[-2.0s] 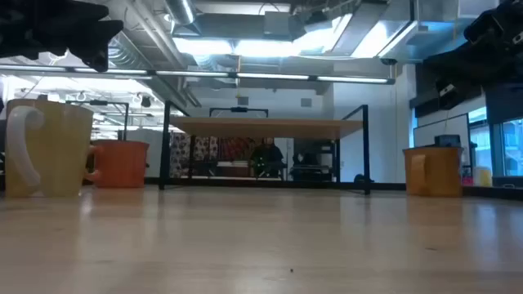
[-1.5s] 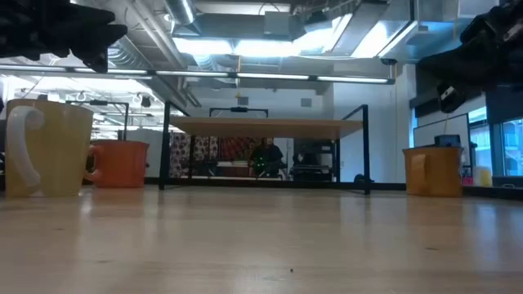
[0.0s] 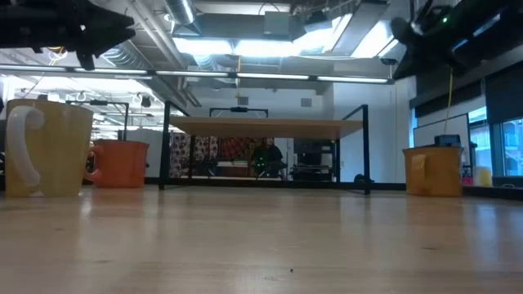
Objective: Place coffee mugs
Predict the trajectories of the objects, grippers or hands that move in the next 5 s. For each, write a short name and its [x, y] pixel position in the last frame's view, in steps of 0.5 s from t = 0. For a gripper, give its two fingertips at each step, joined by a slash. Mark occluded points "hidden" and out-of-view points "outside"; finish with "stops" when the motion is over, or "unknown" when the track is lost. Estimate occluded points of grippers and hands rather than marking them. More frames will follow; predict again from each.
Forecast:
amber ceramic mug: [433, 171] [433, 171] [433, 171] [433, 171] [435, 171] [437, 171] [417, 122] [371, 77] [346, 82] [326, 99] [327, 105]
robot's left gripper: [135, 30]/[134, 21] [135, 39]/[135, 29] [135, 39]/[135, 29] [136, 45]/[137, 36] [136, 45]/[137, 36] [136, 46]/[137, 37] [136, 46]/[137, 37] [136, 47]/[137, 38] [136, 47]/[137, 37] [136, 49]/[137, 39] [136, 50]/[137, 41]
robot's right gripper: [392, 80]/[393, 80] [404, 116]/[405, 116] [404, 138]/[418, 141] [406, 152]/[421, 153] [408, 163]/[417, 163] [415, 164]/[415, 164] [398, 111]/[398, 111] [358, 59]/[359, 59] [320, 61]/[320, 61] [312, 94]/[312, 94] [316, 100]/[317, 100]

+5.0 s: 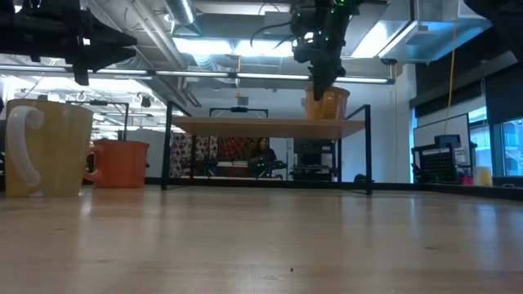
robot's left gripper: [136, 50]/[137, 41] [137, 50]/[138, 41] [137, 50]/[138, 41] [137, 50]/[138, 41] [136, 47]/[137, 38] [151, 35]/[153, 28] [139, 68]/[145, 63] [132, 91]/[141, 88] [114, 126]/[126, 126] [122, 127]/[131, 126] [120, 144]/[128, 144]
robot's right gripper: [316, 100]/[317, 100] [316, 100]/[316, 100] [317, 103]/[317, 103] [312, 104]/[316, 104] [306, 48]/[312, 54] [306, 16]/[308, 31] [340, 32]/[339, 46] [343, 48]/[342, 59] [340, 54]/[341, 62] stops

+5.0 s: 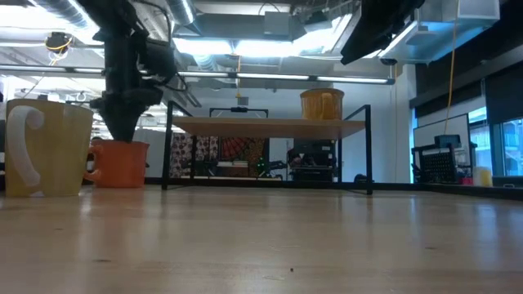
red-orange mug: [119, 163] [119, 163] [106, 163] [124, 113] [160, 64] [206, 59] [234, 81] [258, 100] [267, 103] [273, 104] [275, 105]
robot's left gripper: [120, 144]/[128, 144] [116, 155]/[123, 156] [119, 152]/[119, 152] [138, 101]/[139, 101] [172, 49]/[173, 49] [217, 45]/[218, 45] [253, 63]/[253, 62] [273, 91]/[274, 91] [278, 92]/[280, 91] [278, 91]/[284, 90] [282, 89]/[289, 87]
robot's right gripper: [342, 56]/[343, 64] [342, 56]/[343, 63] [342, 56]/[343, 63] [342, 56]/[343, 63] [347, 54]/[348, 61] [366, 62]/[366, 69] [375, 70]/[377, 77] stops

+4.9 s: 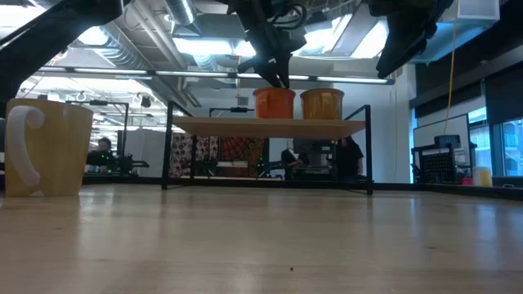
robot's left gripper: [282, 89]/[288, 87] [274, 65]/[282, 61] [245, 85]/[252, 85] [241, 89]/[249, 87] [253, 104]/[260, 102] [257, 64]/[262, 57] [172, 51]/[177, 38] [113, 60]/[115, 52] [68, 90]/[68, 82] [60, 106]/[58, 102] [63, 128]/[60, 125]
robot's right gripper: [378, 72]/[380, 78] [377, 72]/[380, 78] [377, 72]/[380, 78] [373, 70]/[376, 76] [368, 66]/[372, 73] [368, 66]/[371, 73] [366, 63]/[369, 71] [361, 59]/[364, 67] [361, 59]/[364, 68] [361, 60]/[364, 68] [355, 60]/[359, 68]

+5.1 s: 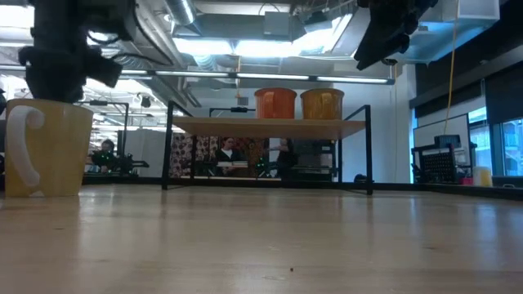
yellow mug with white handle: [47, 148] [45, 143] [90, 92] [164, 38] [204, 58] [211, 76] [218, 94] [218, 96] [220, 98] stops
robot's left gripper: [58, 137]/[55, 135] [49, 147]/[49, 147] [104, 93]/[104, 93] [168, 39]/[169, 38] [201, 63]/[201, 63] [207, 91]/[208, 91] [212, 93]/[213, 93] [212, 97]/[213, 97] [212, 97]/[216, 96] [213, 97]/[217, 96] [219, 95]/[220, 94]

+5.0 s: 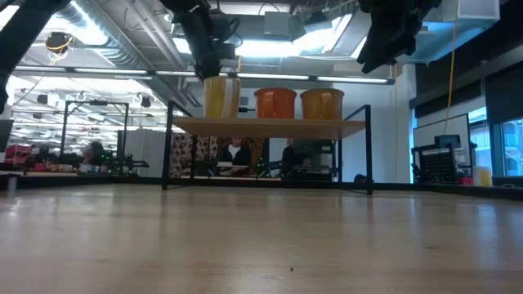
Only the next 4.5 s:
robot's left gripper: [219, 95]/[220, 94] [226, 92]/[226, 92] [229, 91]/[229, 91] [230, 91]/[230, 91] [231, 55]/[232, 54] outside [159, 4]/outside [156, 12]/outside [161, 16]/[158, 5] [164, 18]/[160, 7]
robot's right gripper: [359, 64]/[363, 73] [358, 64]/[363, 72] [358, 63]/[363, 72] [357, 63]/[363, 72] [357, 64]/[362, 72] [351, 32]/[352, 48] outside/[392, 14] outside outside outside

